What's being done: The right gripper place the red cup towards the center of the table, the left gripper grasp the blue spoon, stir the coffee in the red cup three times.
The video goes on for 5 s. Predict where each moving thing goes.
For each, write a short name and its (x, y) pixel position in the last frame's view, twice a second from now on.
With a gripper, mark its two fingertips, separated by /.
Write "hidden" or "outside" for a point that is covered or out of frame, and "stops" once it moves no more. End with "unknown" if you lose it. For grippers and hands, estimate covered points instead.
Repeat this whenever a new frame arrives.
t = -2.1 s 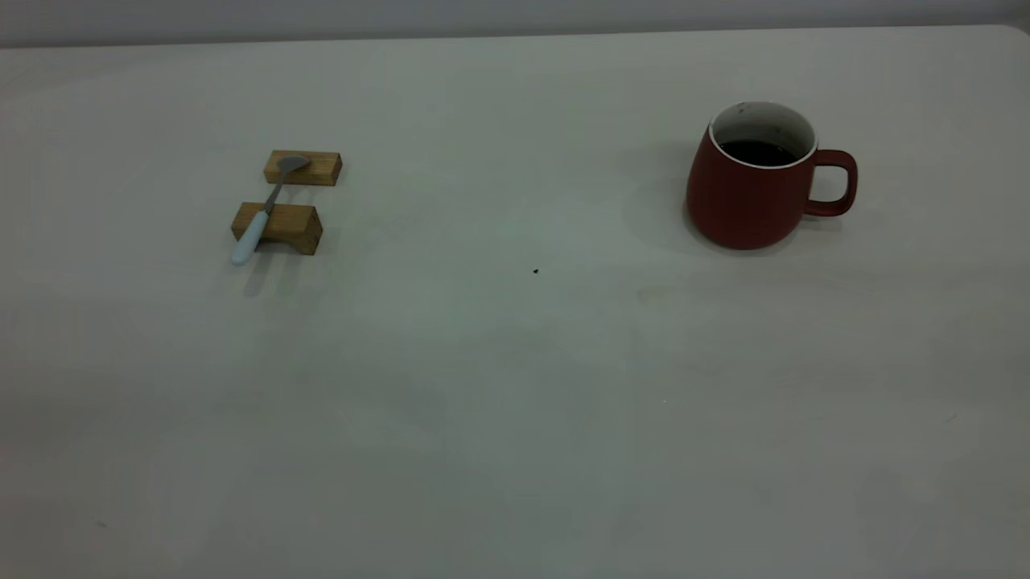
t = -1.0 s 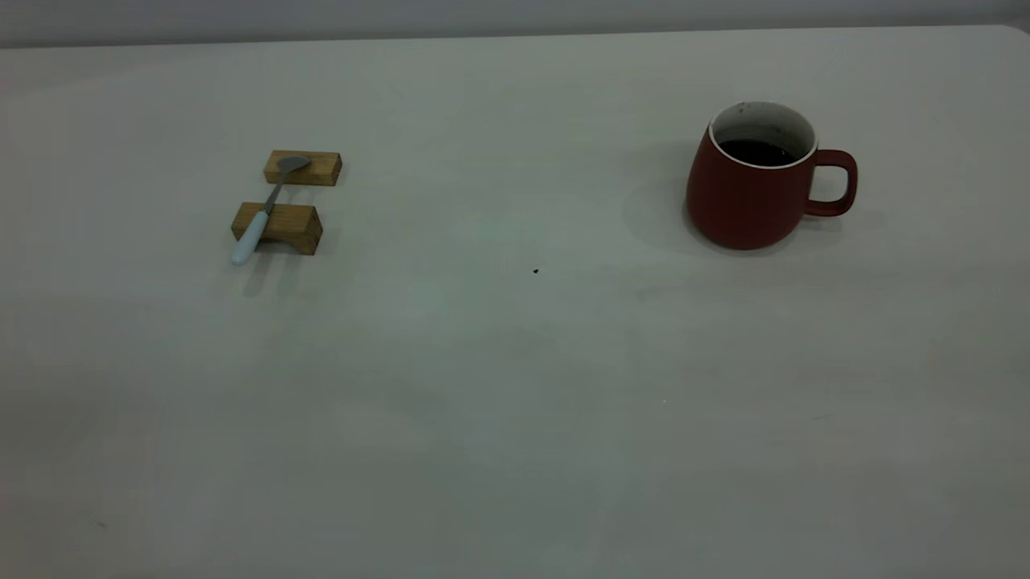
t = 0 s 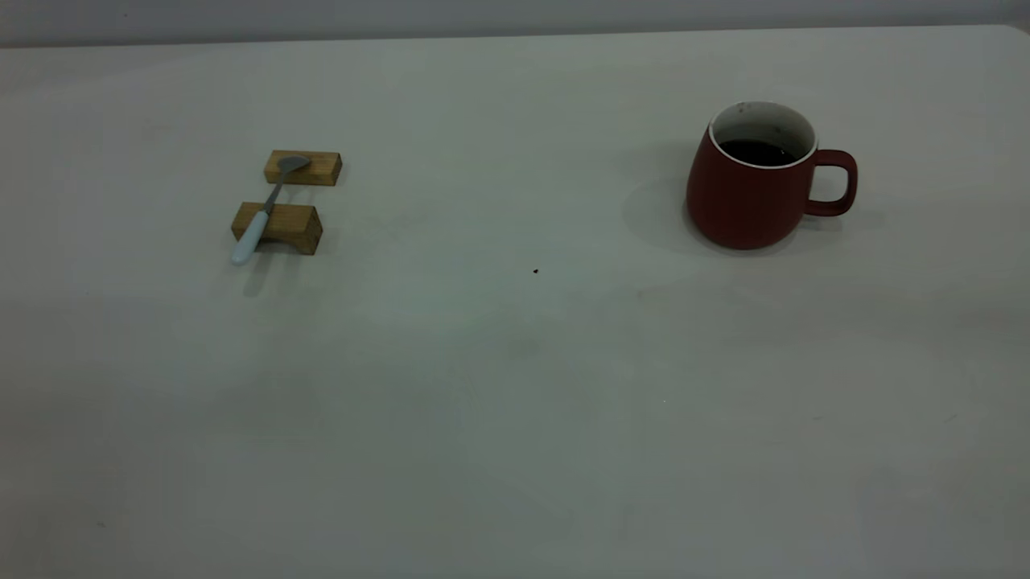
red cup: (760, 177) (760, 177) (760, 177) (760, 177) (760, 177) (760, 177) (760, 177) (760, 177) (740, 173) (655, 172) (559, 181)
robot's right gripper: outside outside (954, 10)/outside (939, 70)/(993, 27) (915, 111)/(934, 51) (900, 180)/(895, 122) (842, 163)/(847, 115) (849, 194)/(855, 147) (824, 204)/(828, 159) (716, 208)/(715, 161) (599, 199)/(600, 150)

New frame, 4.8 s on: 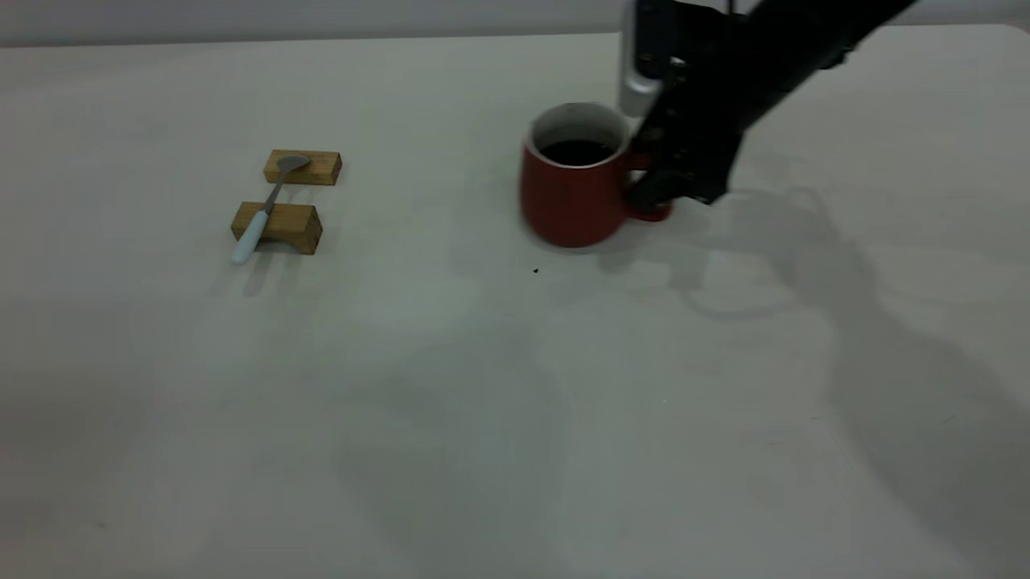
red cup: (583, 175) (533, 186) stops
robot's right gripper: (642, 200)/(643, 151) (586, 207)/(587, 158) (622, 127)/(627, 86) outside outside outside outside outside stops

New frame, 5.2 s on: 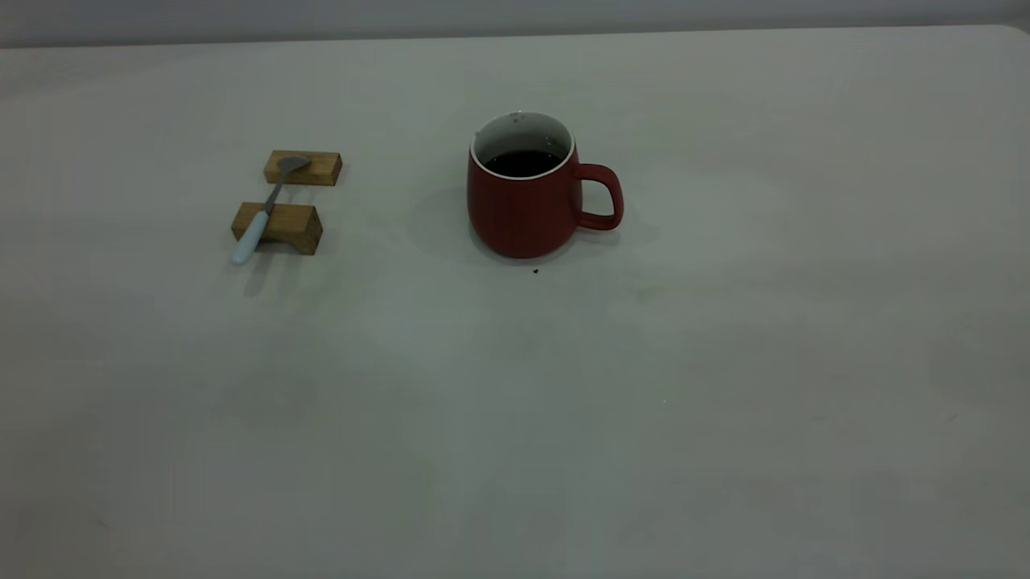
blue-handled spoon: (267, 211) (267, 211) (267, 211) (267, 211) (267, 211) (263, 211) (281, 189) (367, 99) (452, 10) (512, 14) (552, 48)
robot's left gripper: outside outside (7, 189)/(91, 187) (162, 201)/(231, 203) (201, 248)/(267, 250) (221, 264)/(279, 266) (249, 239)/(266, 239) (430, 58)/(443, 41) outside outside outside

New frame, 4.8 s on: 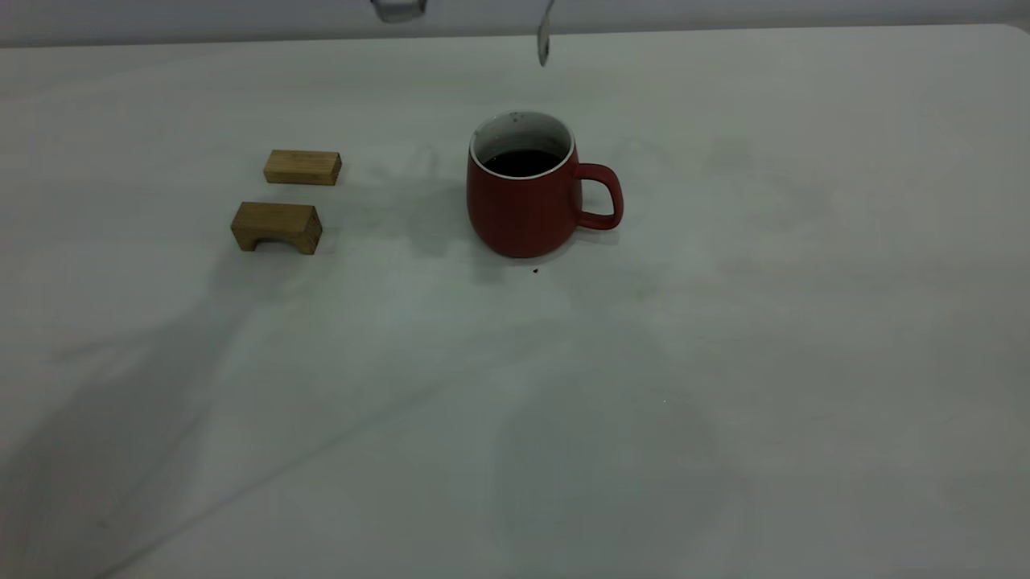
blue-handled spoon: (547, 16) (560, 96) (565, 119) (538, 106) (548, 109) (566, 108) (562, 110) (561, 108) (574, 101) (544, 118) (517, 133)
robot's left gripper: outside (620, 34)/(619, 23) (608, 79)/(605, 68) (575, 62)/(572, 51) (606, 70)/(603, 59) (626, 72)/(624, 61) (623, 65)/(620, 52) (570, 77)/(570, 66) (637, 60)/(635, 48) (577, 108)/(577, 98) (563, 100)/(562, 90)

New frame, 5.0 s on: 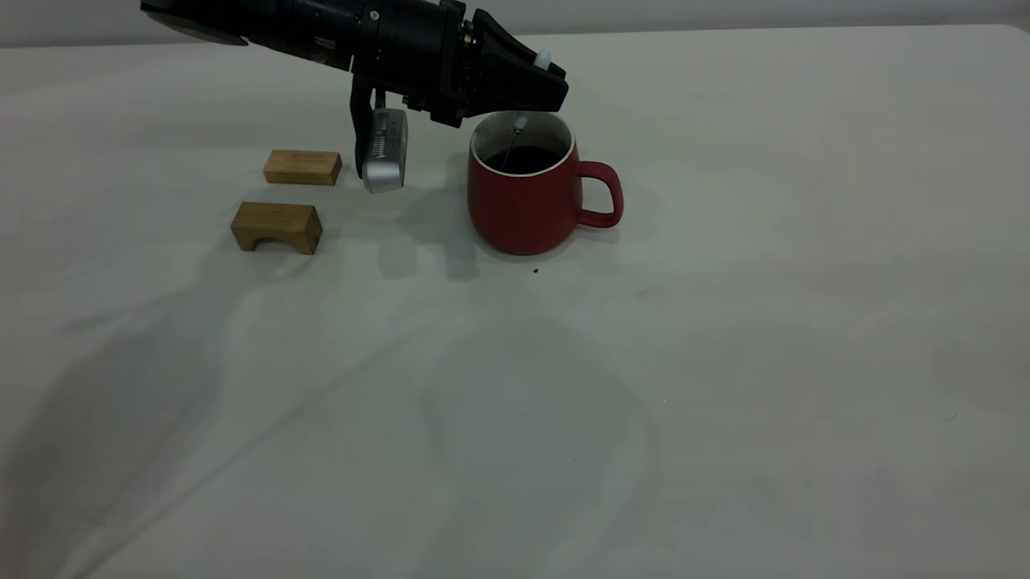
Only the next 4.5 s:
blue-handled spoon: (517, 134) (518, 132) (549, 137) stops
robot's left gripper: (563, 100)/(562, 90) (565, 98)/(565, 89) (544, 155)/(559, 101) (487, 119)/(523, 67) outside outside outside outside outside outside

